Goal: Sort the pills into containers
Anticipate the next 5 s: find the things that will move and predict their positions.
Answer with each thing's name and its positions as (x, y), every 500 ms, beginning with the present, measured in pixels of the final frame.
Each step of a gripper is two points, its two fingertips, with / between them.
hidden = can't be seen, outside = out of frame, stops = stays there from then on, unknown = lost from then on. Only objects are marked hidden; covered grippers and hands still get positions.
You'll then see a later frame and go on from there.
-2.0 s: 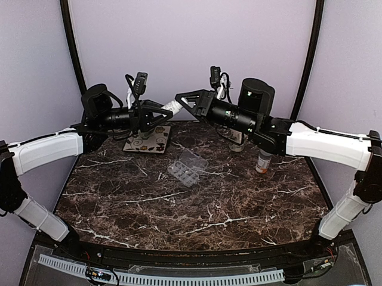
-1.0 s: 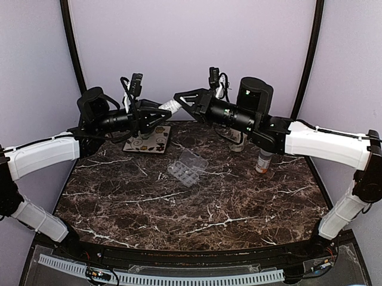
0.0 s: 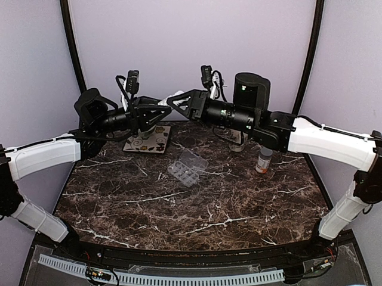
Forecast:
white pill bottle: (169, 100) (167, 96) (163, 107) (157, 116) (156, 117) (154, 116) (154, 117) (154, 117) (153, 116) (151, 116) (150, 116)
small white bottle cap: (180, 94) (195, 152) hidden hidden hidden (226, 145) (226, 145) (226, 145) (227, 147) (233, 154) (241, 165)
robot's left gripper: (170, 104)/(170, 109) (168, 96)/(168, 102) (163, 115)/(164, 119) (159, 118)/(160, 122) (158, 118)/(159, 122) (156, 117)/(157, 121) (157, 118)/(157, 122) (157, 118)/(157, 122) (156, 118)/(157, 122) (154, 116)/(154, 120) (151, 117)/(152, 121)
robot's right gripper: (167, 103)/(173, 107) (164, 136)/(173, 139) (176, 147)/(186, 148) (208, 140)/(219, 141) (211, 137)/(225, 137) (213, 131)/(225, 130) (215, 139)/(226, 138) (216, 140)/(227, 140) (215, 142)/(227, 141) (215, 150)/(227, 149) (210, 154)/(222, 151)

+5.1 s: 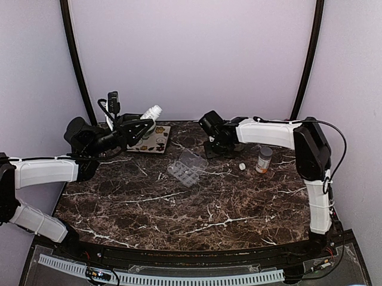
small white bottle cap: (242, 166) (252, 177) hidden hidden hidden hidden hidden hidden hidden hidden hidden
robot's left gripper: (151, 117)/(152, 121) (149, 117)/(150, 121) (149, 117)/(149, 121) (149, 116)/(149, 121) (149, 117)/(149, 121) (149, 118)/(149, 123) (150, 119)/(150, 124) (148, 119)/(149, 123) (145, 117)/(146, 122) stops
robot's right gripper: (210, 153)/(222, 151) (240, 169)/(253, 166) (254, 184)/(266, 181) (262, 189)/(274, 188) (269, 194)/(272, 194) (264, 191)/(267, 190) (249, 186)/(252, 185) (246, 186)/(249, 184) (241, 189)/(248, 184) (235, 193)/(243, 188) (232, 188)/(246, 183)

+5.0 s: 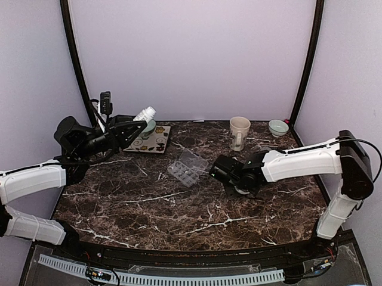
white pill bottle: (143, 117) (144, 118) (145, 118) (146, 119) (147, 119) (149, 120) (152, 123) (157, 125) (161, 123) (164, 120) (167, 118)
small white bottle cap: hidden hidden hidden hidden hidden (235, 175) (227, 153) (212, 118) (194, 111) (185, 112) (181, 114)
robot's left gripper: (145, 118)/(145, 123) (146, 119)/(146, 124) (147, 120)/(148, 124) (147, 120)/(148, 125) (148, 120)/(148, 125) (149, 122)/(149, 127) (154, 123)/(153, 128) (159, 128)/(156, 132) (164, 127)/(161, 130) (167, 124)/(163, 127) (169, 121)/(165, 124)
robot's right gripper: (231, 189)/(245, 184) (238, 186)/(253, 184) (236, 186)/(250, 184) (237, 187)/(249, 185) (238, 187)/(246, 186) (237, 187)/(243, 186) (224, 145)/(229, 146) (210, 112)/(213, 113) (189, 108)/(192, 109) (180, 110)/(183, 111) (179, 112)/(181, 113)

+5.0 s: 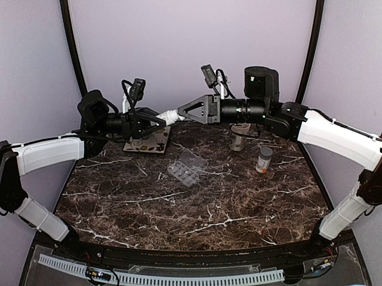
small white bottle cap: (181, 114) (180, 113) (179, 112) (178, 109) stops
robot's right gripper: (179, 112)/(181, 112) (177, 111)/(180, 111) (177, 108)/(179, 109) (176, 106)/(179, 106) stops

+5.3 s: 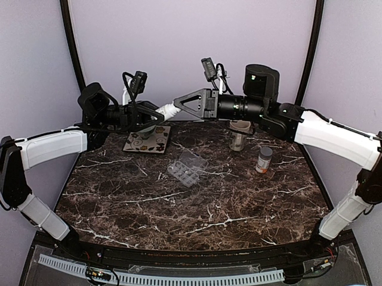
small white bottle cap: (177, 106) (177, 104) (178, 101) (178, 102) (179, 103) (179, 103) (180, 104) (178, 102) (177, 100) stops
robot's left gripper: (169, 116)/(164, 119) (169, 114)/(165, 117) (170, 111)/(165, 114) (170, 112)/(165, 115) (170, 111)/(165, 114) (171, 112)/(165, 114) (171, 111)/(166, 113) (170, 106)/(165, 108) (172, 110)/(166, 112) (171, 111)/(166, 113) (170, 104)/(169, 108)

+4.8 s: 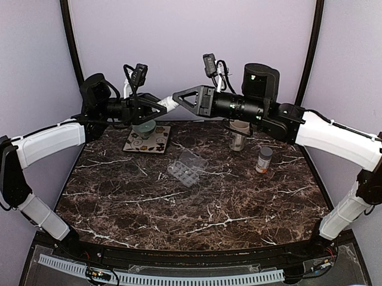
white pill bottle: (167, 105) (167, 105) (167, 125) (165, 139) (163, 142) (163, 139) (164, 140) (163, 129) (160, 114) (162, 111) (178, 122)
small white bottle cap: (176, 99) (175, 98) (174, 117) (172, 131) (171, 133) (170, 129) (171, 129) (170, 119) (167, 105) (169, 103) (187, 116)
robot's left gripper: (171, 108)/(167, 111) (171, 105)/(172, 110) (170, 125)/(174, 132) (166, 138)/(172, 146) (162, 136)/(168, 144) (167, 130)/(174, 138) (170, 129)/(176, 137) (172, 132)/(178, 140) (160, 109)/(167, 116) (164, 105)/(169, 113) (183, 132)/(183, 138)
robot's right gripper: (171, 104)/(175, 104) (170, 99)/(174, 101) (170, 119)/(174, 121) (168, 134)/(173, 136) (166, 133)/(170, 136) (158, 129)/(169, 135) (162, 126)/(174, 131) (167, 129)/(181, 134) (177, 144)/(192, 146) (192, 133)/(205, 130) (198, 134)/(209, 126)

